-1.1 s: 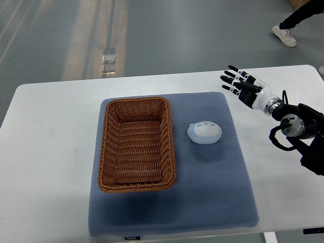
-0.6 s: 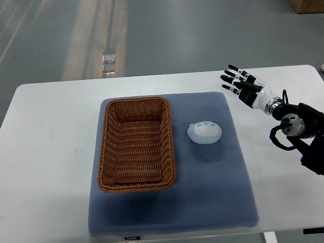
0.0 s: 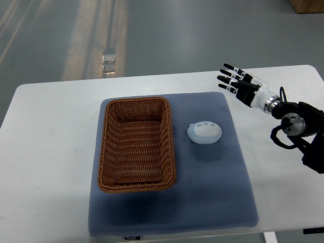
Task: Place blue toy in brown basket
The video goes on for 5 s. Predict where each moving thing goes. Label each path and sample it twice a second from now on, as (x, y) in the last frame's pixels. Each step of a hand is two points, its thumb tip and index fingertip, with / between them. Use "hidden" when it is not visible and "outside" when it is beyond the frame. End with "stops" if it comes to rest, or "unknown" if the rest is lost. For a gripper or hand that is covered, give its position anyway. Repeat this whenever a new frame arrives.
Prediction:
light blue plush toy: (205, 133) (205, 133) (205, 133) (205, 133) (205, 133) (205, 133) (203, 128) (187, 118) (150, 113) (141, 120) (141, 127)
black and white robot hand: (218, 77)/(224, 65) (213, 81)/(218, 65) (208, 81)/(213, 62) (203, 86)/(196, 56) (204, 113)/(186, 84) (207, 138)/(184, 111) (206, 137)/(190, 114) (186, 123)/(179, 102) (150, 118)/(142, 96) (153, 113)/(139, 86) (163, 103)/(148, 74)

